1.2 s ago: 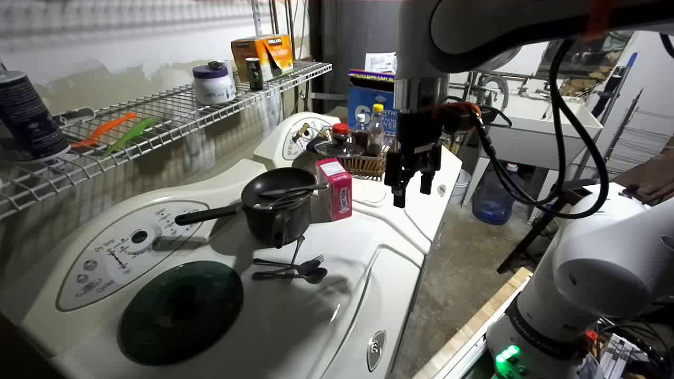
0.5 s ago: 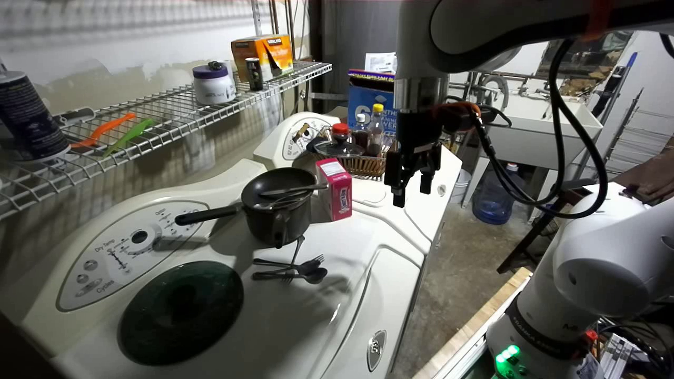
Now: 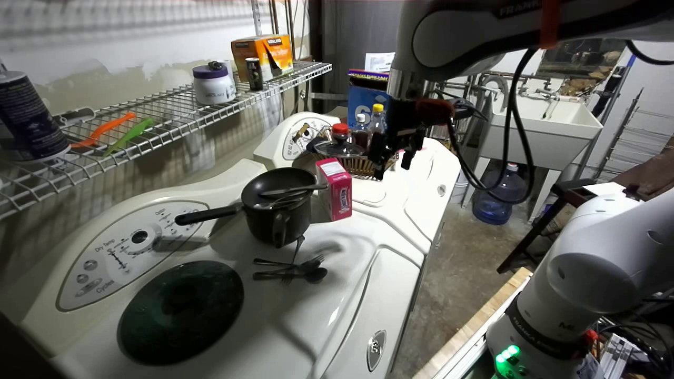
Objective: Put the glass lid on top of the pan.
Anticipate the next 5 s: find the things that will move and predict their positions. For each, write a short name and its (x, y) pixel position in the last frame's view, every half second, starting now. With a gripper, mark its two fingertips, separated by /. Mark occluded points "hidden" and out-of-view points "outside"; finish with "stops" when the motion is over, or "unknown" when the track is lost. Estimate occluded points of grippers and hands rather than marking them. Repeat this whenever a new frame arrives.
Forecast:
glass lid: (339, 148) (339, 148) (339, 148) (339, 148) (339, 148) (339, 148) (339, 148) (339, 148) (338, 146) (333, 138) (318, 127)
gripper: (405, 168)/(380, 177) (370, 148)/(348, 154) (350, 130)/(327, 132) (348, 128)/(325, 130) (361, 129)/(338, 130) (357, 140)/(333, 139) (354, 138)/(330, 137) (354, 138)/(331, 137) (348, 140)/(333, 139) (342, 130)/(327, 130) (330, 113)/(314, 114)

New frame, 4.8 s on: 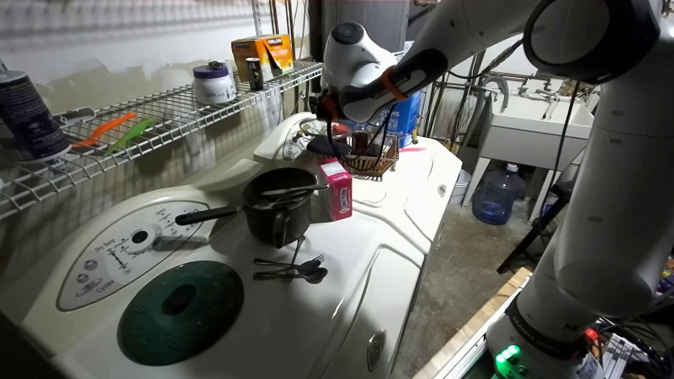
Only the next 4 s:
glass lid: (325, 127) (307, 126) (291, 151) (285, 166) (281, 179) (277, 185) stops
gripper: (336, 118)/(320, 118) (319, 115)/(302, 116) (296, 143)/(281, 147) (296, 146)/(280, 150) (289, 163)/(274, 170) (283, 166)/(269, 175) (279, 173)/(267, 185) (274, 156)/(253, 174) (300, 148)/(273, 162)

